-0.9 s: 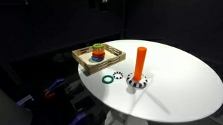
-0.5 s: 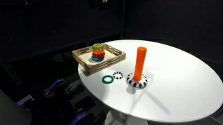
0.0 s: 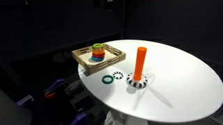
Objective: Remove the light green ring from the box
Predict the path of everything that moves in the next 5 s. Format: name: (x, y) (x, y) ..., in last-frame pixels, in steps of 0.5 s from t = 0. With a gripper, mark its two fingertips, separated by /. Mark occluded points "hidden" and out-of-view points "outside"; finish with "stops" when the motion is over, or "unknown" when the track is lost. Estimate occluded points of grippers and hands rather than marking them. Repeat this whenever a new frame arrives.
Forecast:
gripper: (108, 11)/(98, 9) (112, 10)/(102, 7) (106, 18)/(97, 14) (104, 22)/(95, 18) (103, 26)/(94, 22) (100, 33)/(92, 30) (101, 38)/(92, 35) (102, 43)/(93, 41) (103, 46)/(94, 43) (102, 47)/(96, 45) (104, 47)/(97, 44)

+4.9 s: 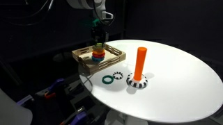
light green ring: (99, 45) (106, 45) (112, 51) (112, 62) (112, 70) (110, 75) (110, 79) stops
gripper: (103, 47)/(97, 45) (111, 47)/(104, 44) (116, 54)/(109, 51) (115, 66)/(109, 61) (115, 74)/(110, 68) (114, 79)/(109, 72) (114, 78)/(108, 69) (109, 67)/(101, 59) (104, 52)/(96, 45) (108, 30)/(98, 26) (113, 9)/(101, 8)

